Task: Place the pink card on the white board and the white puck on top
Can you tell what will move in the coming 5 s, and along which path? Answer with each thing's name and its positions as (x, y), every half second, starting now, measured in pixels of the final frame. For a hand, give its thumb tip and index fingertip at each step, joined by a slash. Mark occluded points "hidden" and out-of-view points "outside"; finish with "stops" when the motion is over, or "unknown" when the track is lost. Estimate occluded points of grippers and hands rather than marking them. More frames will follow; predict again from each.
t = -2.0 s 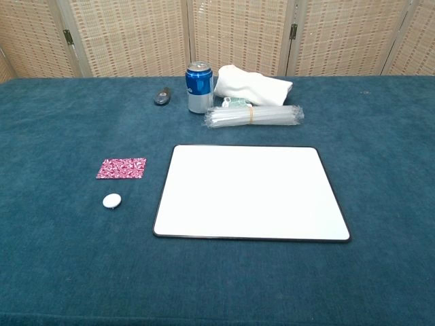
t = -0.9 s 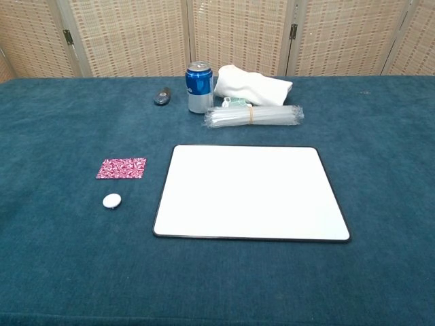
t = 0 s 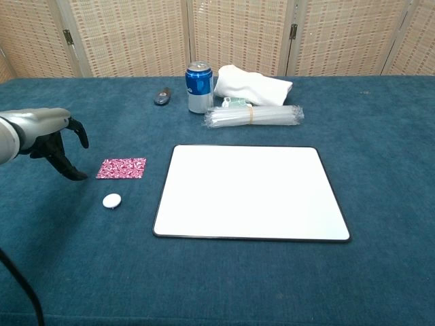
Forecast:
pink patterned card: (122, 168) (122, 168) (122, 168) (121, 168) (120, 169) (121, 169) (120, 171) (133, 164) (171, 165) (216, 180) (226, 185)
five-fingered robot hand: (86, 177)/(86, 147) (94, 179)/(101, 146) (111, 181)/(118, 152) (112, 180)/(118, 156) (112, 180)/(118, 158) (112, 181)/(118, 159) (111, 182)/(117, 160) (121, 175)/(128, 152) (159, 176)/(166, 153) (203, 191)/(210, 168) (198, 193)/(205, 167)

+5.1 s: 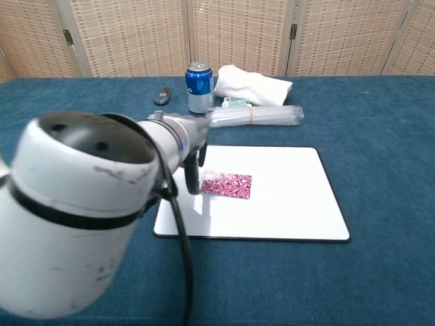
white round puck: hidden (112, 200) (112, 200) (112, 200) (112, 200) (113, 201) (119, 196) (147, 181) (198, 174) (225, 176) (235, 176)
five-fingered robot hand: (195, 193)/(201, 166) (135, 204)/(141, 179) (116, 209)/(121, 185) (107, 210)/(112, 188) (106, 212)/(111, 192) (111, 211)/(115, 192) (118, 206)/(120, 187) (146, 192)/(148, 173) (196, 184)/(200, 165) (222, 186)/(227, 168) (232, 185)/(238, 167)

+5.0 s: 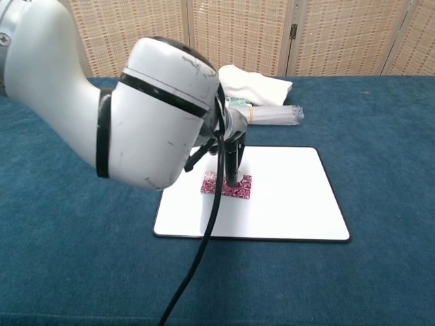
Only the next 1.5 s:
five-fingered robot hand: (232, 185)/(238, 167) (225, 186)/(233, 164) (220, 181)/(239, 141) (69, 140)/(48, 96)

